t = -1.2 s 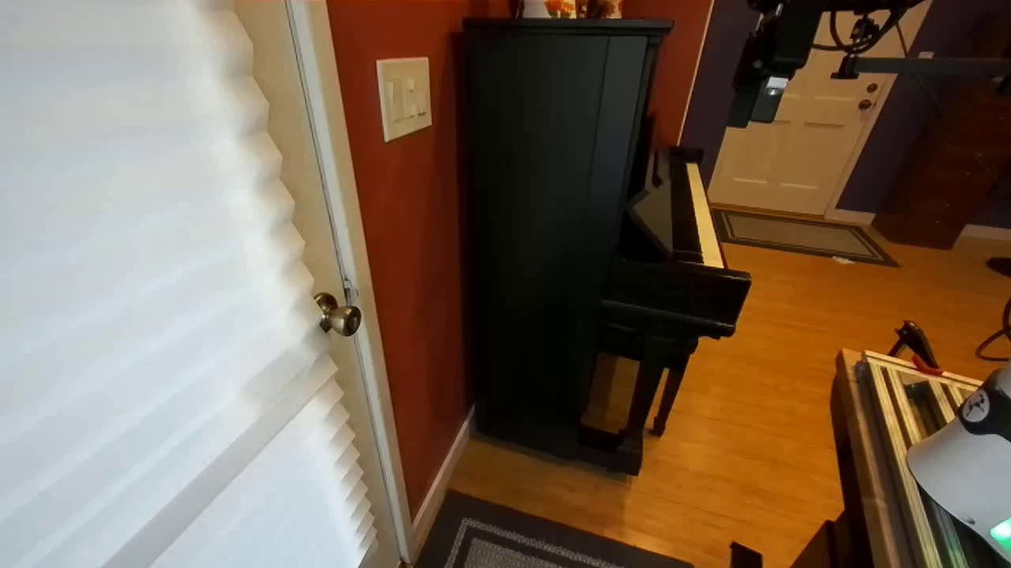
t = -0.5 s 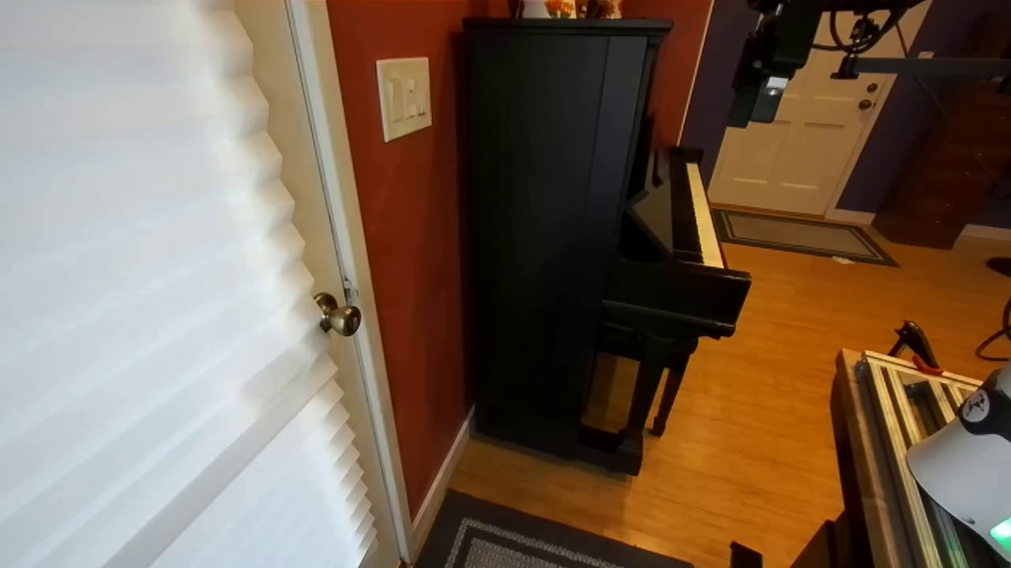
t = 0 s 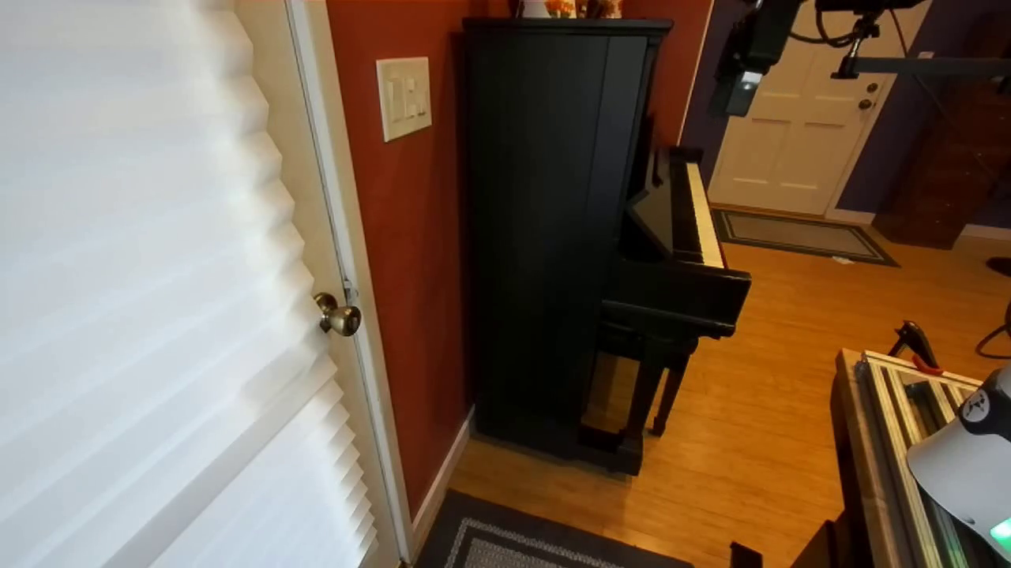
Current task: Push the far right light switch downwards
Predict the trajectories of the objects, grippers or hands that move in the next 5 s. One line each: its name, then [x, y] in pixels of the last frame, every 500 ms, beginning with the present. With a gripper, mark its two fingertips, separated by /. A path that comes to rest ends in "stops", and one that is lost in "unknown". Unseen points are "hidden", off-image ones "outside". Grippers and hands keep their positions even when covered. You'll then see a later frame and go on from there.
black robot gripper: [736, 114]/[716, 115] [628, 90]/[621, 91] [573, 93]/[570, 95] [522, 99]/[523, 100] [482, 97]/[486, 99] [456, 93]/[461, 96] [439, 106]/[444, 109] [427, 106]/[432, 109] [424, 107]/[429, 110] [435, 109]/[440, 113] [483, 109]/[492, 113]

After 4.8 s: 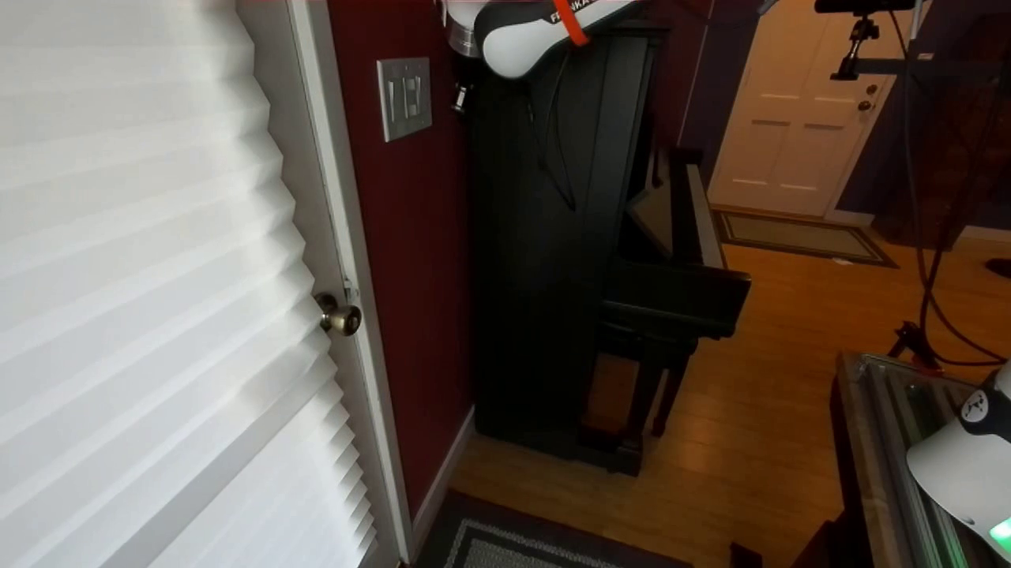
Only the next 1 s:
black robot gripper: [455, 110]/[463, 114] [526, 107]/[537, 112] [626, 83]/[640, 91]

